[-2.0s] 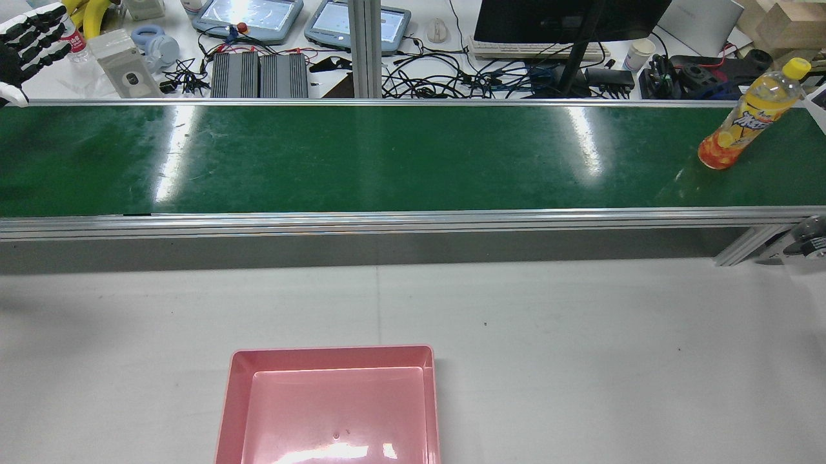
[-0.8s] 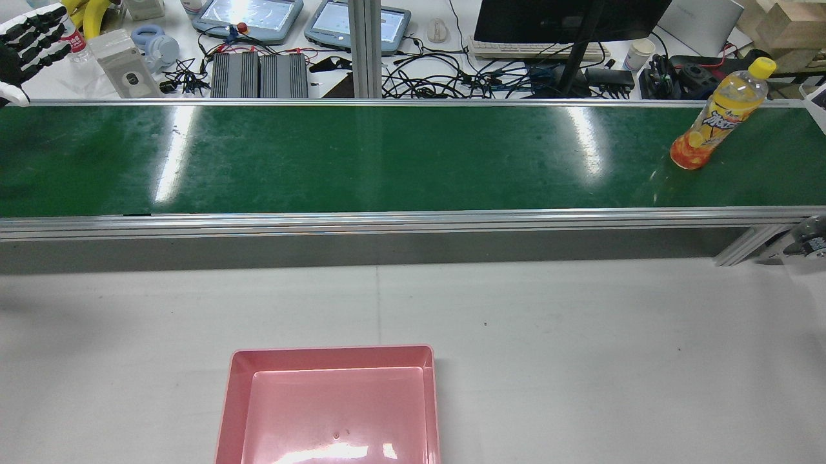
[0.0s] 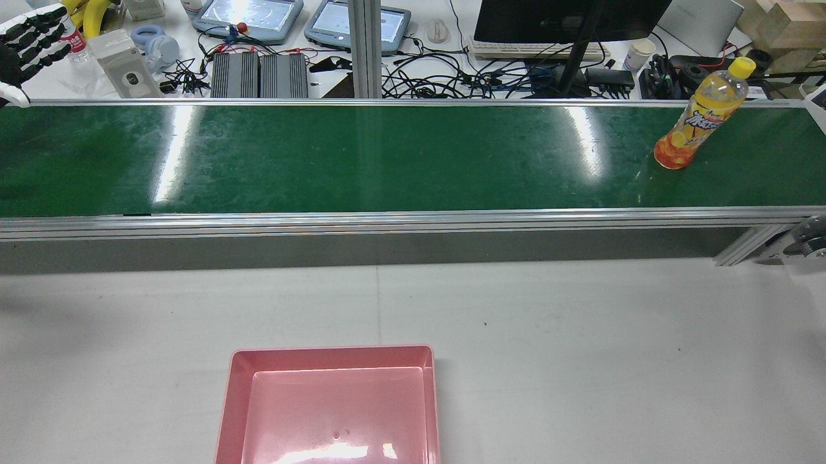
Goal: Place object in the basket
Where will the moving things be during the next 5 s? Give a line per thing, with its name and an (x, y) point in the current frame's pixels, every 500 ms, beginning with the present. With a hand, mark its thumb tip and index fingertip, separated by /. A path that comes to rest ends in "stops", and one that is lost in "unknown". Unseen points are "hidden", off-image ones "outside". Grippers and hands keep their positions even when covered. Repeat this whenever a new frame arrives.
orange drink bottle with yellow cap: (705, 115) (692, 115) (679, 115) (665, 115) (652, 115) (640, 115) (626, 115) (613, 115) (600, 115) (587, 115) (574, 115)

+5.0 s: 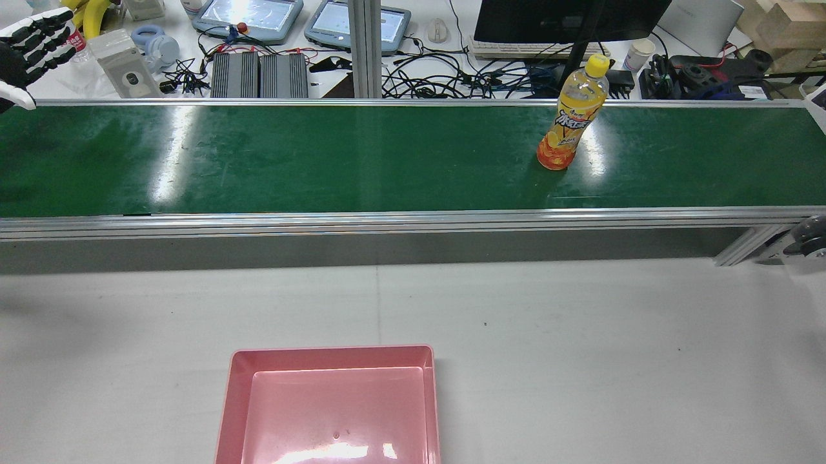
orange drink bottle with yellow cap: (573, 115) (559, 113) (545, 113) (531, 113) (518, 113) (504, 113) (490, 113) (477, 113) (463, 113) (449, 113) (436, 113)

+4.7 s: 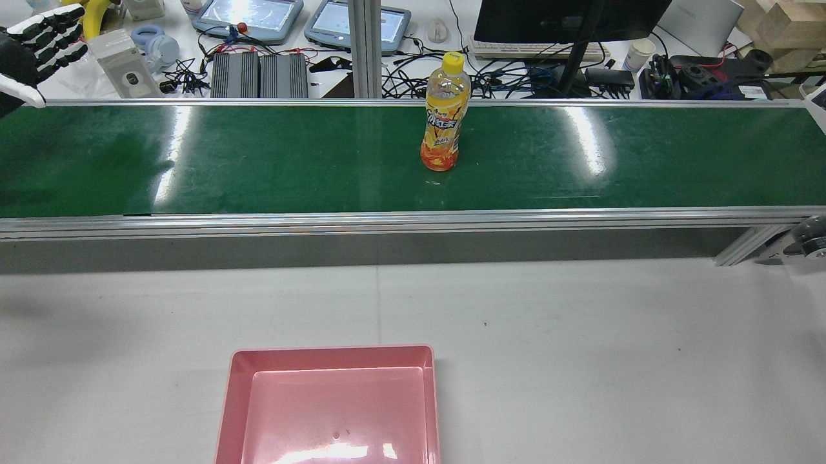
orange drink bottle with yellow cap: (445, 113) (432, 113) (418, 112) (404, 112) (389, 112) (374, 112) (359, 112) (344, 112) (329, 112) (313, 112) (298, 112)
left black and white robot hand: (43, 104)/(81, 6) (40, 106)/(79, 7) (37, 108)/(77, 8) (42, 112)/(81, 12) (71, 124)/(109, 23) (99, 136)/(137, 35) (138, 147)/(171, 49) (167, 149)/(196, 53) (176, 144)/(206, 44) (193, 141)/(220, 40) (208, 141)/(235, 42)

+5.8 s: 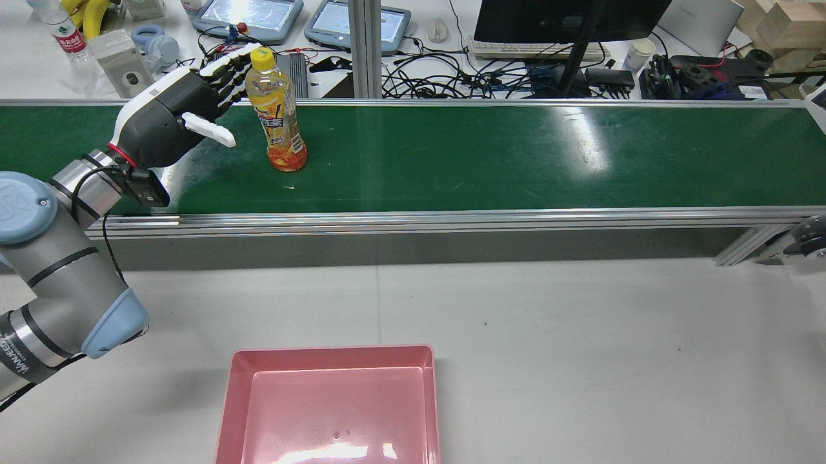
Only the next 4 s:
orange drink bottle with yellow cap: (275, 111) (262, 110) (257, 113) (277, 130) (298, 146) (333, 215) (317, 285) (303, 336) (295, 391)
left black and white robot hand: (232, 143)/(258, 45) (248, 141)/(277, 60) (266, 141)/(297, 76) (289, 151)/(318, 89) (312, 160)/(340, 103) (348, 232)/(382, 169) (342, 314)/(374, 237) (321, 374)/(370, 270) (278, 409)/(372, 254)

